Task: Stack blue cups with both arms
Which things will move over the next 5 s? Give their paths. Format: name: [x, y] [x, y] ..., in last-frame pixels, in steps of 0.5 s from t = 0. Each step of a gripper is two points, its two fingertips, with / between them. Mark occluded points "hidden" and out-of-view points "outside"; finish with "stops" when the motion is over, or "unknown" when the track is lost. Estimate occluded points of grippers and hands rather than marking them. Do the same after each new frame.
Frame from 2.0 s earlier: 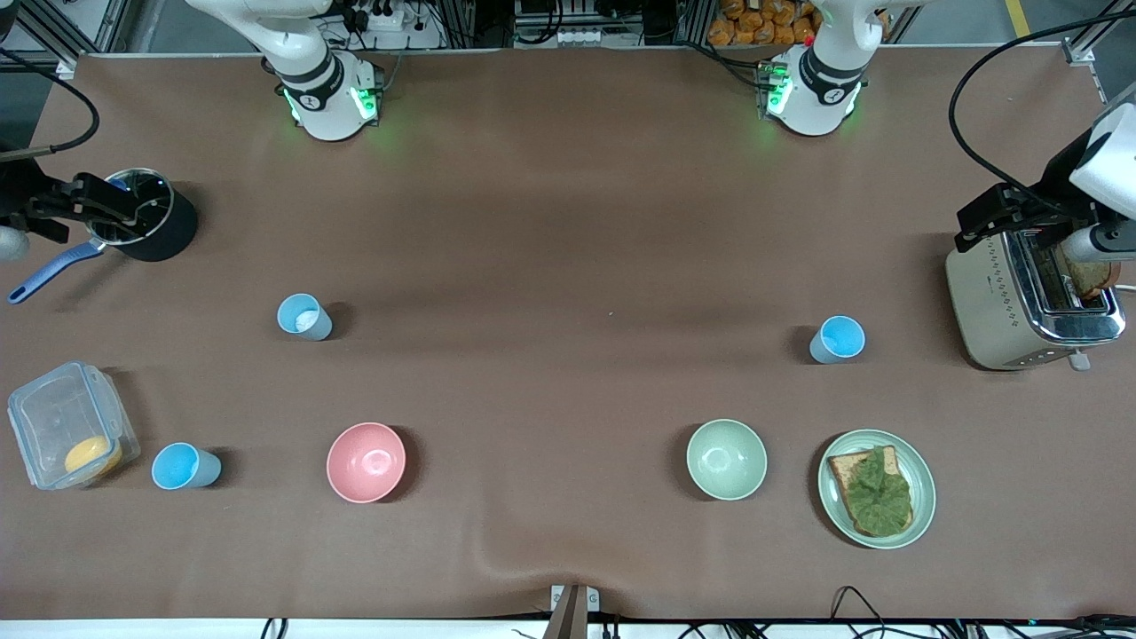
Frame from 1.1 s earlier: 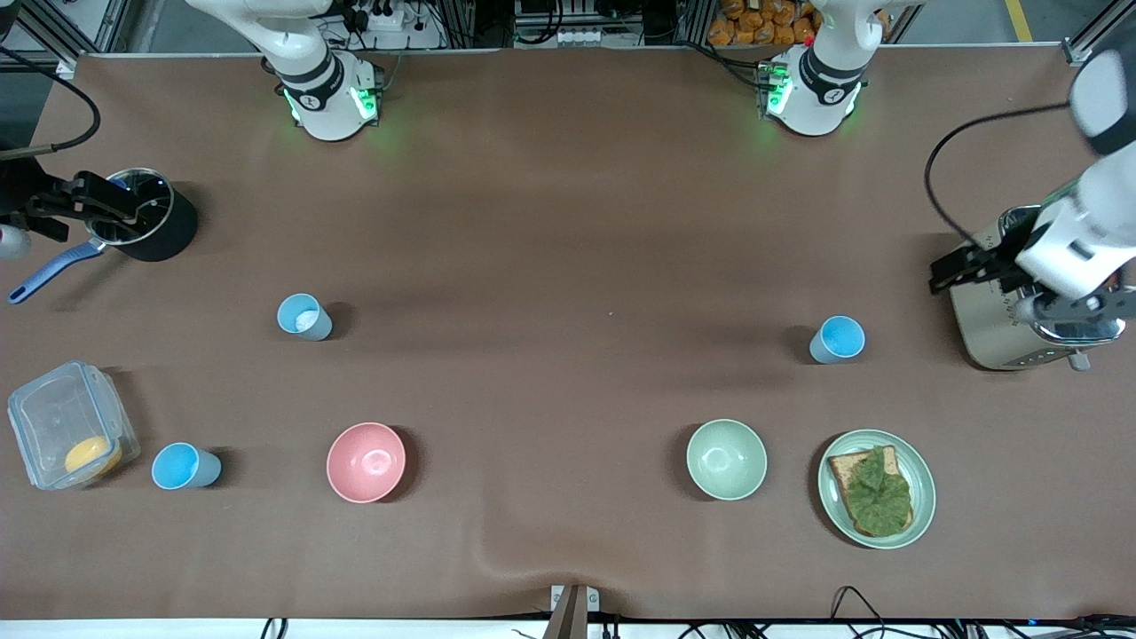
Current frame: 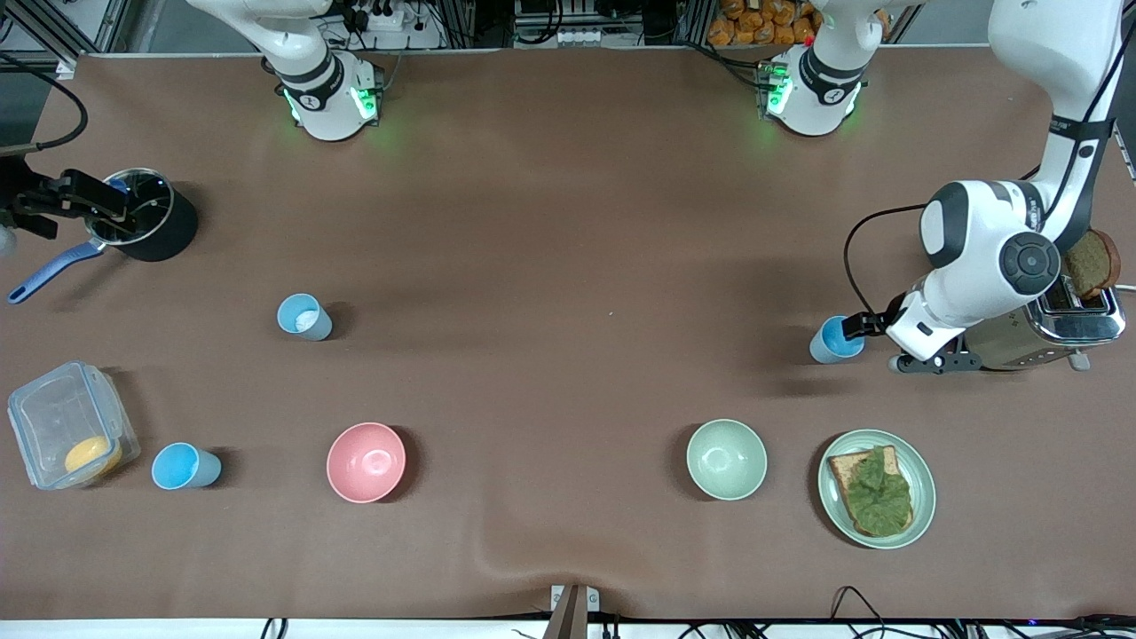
pale blue cup: [304, 318] [304, 318] [304, 318] [304, 318] [304, 318] [304, 318] [304, 318] [304, 318] [307, 318] [344, 318] [453, 296]
bright blue cup: [838, 339] [838, 339] [837, 343] [835, 346] [831, 349] [777, 332] [701, 312] [665, 311] [660, 311] [665, 309] [675, 307]
robot's left gripper: [850, 337]/[897, 335] [847, 340]/[878, 339] [857, 341]/[858, 341] [858, 344]/[859, 344] [852, 348]/[854, 348] [799, 333]/[800, 333] [715, 308]/[717, 308] [683, 309]/[685, 309] [679, 310]/[681, 310] [686, 305]/[688, 305] [696, 303]/[698, 302]
robot's right gripper: [59, 231]/[132, 226] [60, 232]/[133, 226] [79, 244]/[149, 237] [175, 292]/[233, 285] [227, 297]/[278, 291] [248, 307]/[295, 302] [255, 319]/[301, 316] [268, 319]/[301, 317] [288, 318]/[290, 318] [321, 319]/[323, 319] [434, 295]/[435, 295]

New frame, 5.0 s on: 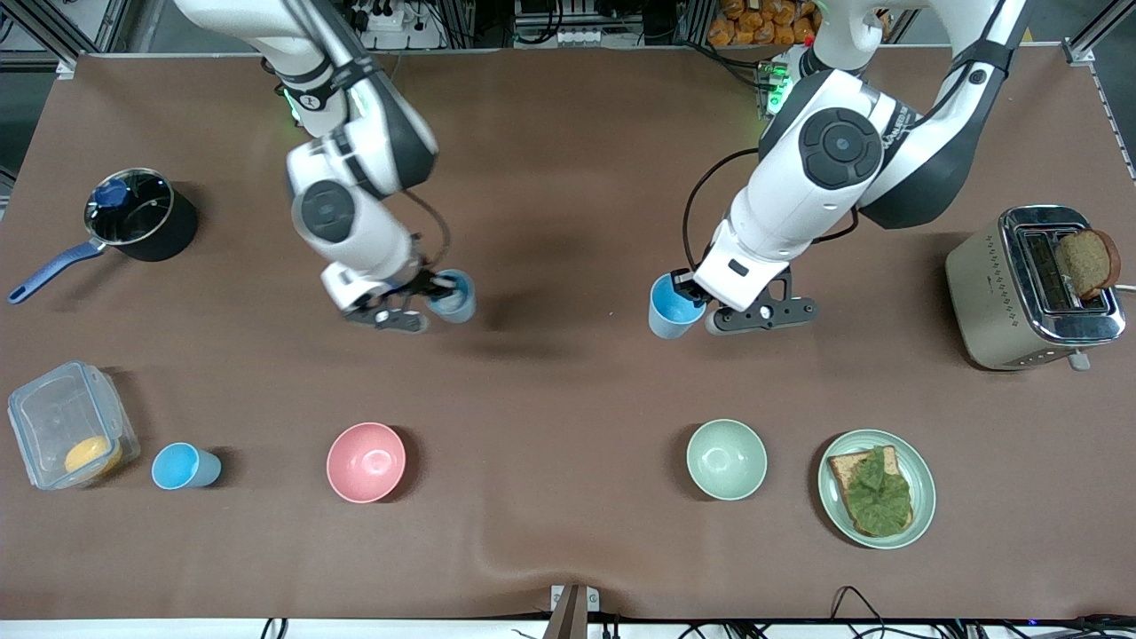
pale blue cup: [451, 296] [546, 293] [564, 298] stops
bright blue cup: [675, 307] [683, 305] [680, 305] [663, 299] [592, 270] [567, 280] [562, 291] stops
robot's left gripper: [696, 303]/[697, 302] [704, 301]/[705, 301] [701, 302]/[703, 302] [691, 299]/[692, 299] [612, 265]/[613, 264] [587, 271]/[589, 271] [581, 283]/[583, 283] [569, 292]/[589, 286] [648, 324]/[703, 303] [801, 322]/[868, 311] [880, 271]/[954, 269]
robot's right gripper: [431, 295]/[433, 296] [533, 287]/[535, 288] [548, 291]/[550, 292] [532, 287]/[563, 299] [470, 298]/[515, 316] [330, 315]/[385, 324] [237, 326]/[293, 330] [190, 326]/[249, 326] [142, 276]/[205, 275] [134, 235]/[199, 233] [110, 213]/[180, 211]

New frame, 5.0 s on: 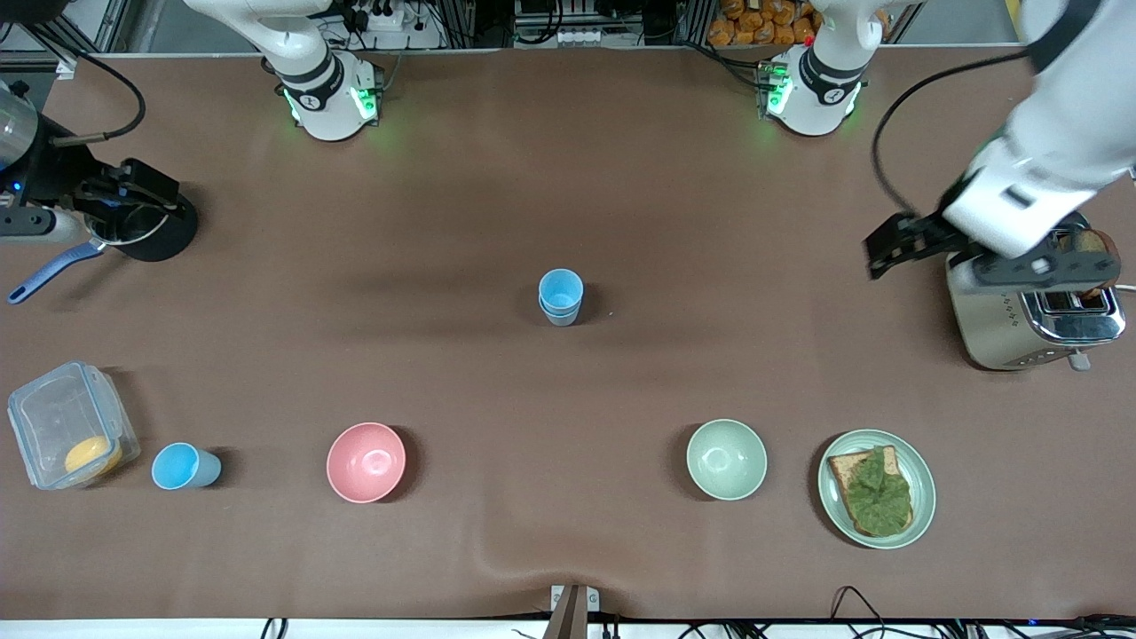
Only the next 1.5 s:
robot's left gripper: [878, 272]/[952, 270] [919, 248]/[996, 247] [970, 235]/[1048, 234] [976, 230]/[1053, 228]
robot's right gripper: [111, 213]/[180, 211] [91, 188]/[162, 186] [92, 205]/[161, 203] [94, 221]/[164, 219]

